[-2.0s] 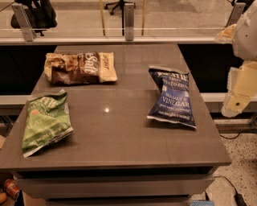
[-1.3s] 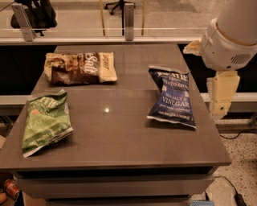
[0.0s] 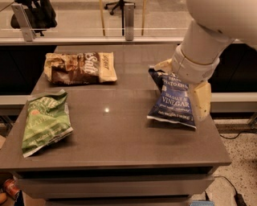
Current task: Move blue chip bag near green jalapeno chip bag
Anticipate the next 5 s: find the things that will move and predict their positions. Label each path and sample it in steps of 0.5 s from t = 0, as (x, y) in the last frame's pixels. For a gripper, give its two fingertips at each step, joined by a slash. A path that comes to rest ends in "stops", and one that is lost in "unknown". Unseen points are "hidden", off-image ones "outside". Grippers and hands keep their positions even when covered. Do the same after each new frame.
blue chip bag: (173, 98) (173, 98) (173, 99) (174, 99) (177, 98) (177, 96) (174, 93) (159, 96) (145, 99) (142, 97) (134, 93)
robot gripper: (154, 68)/(200, 120) (149, 71)/(197, 118) (152, 75)/(194, 115) (158, 79)/(192, 111) (166, 84)/(188, 107) (171, 87)/(185, 103) (167, 83)/(183, 100) (153, 84)/(169, 102) (139, 86)/(155, 105) (136, 85)/(153, 103) (127, 80)/(144, 98)

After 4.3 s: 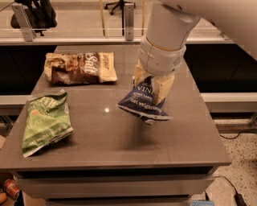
blue chip bag: (145, 99) (137, 94) (122, 90) (106, 89) (90, 89) (80, 93) (73, 95) (67, 95) (66, 96) (66, 96) (70, 100)
robot gripper: (139, 86)/(155, 105) (130, 82)/(147, 100) (115, 78)/(133, 96) (98, 77)/(117, 94) (82, 78)/(102, 95) (72, 81)/(92, 98) (65, 82)/(85, 100) (60, 83)/(80, 101) (59, 83)/(79, 101) (59, 83)/(79, 101) (51, 77)/(88, 103)

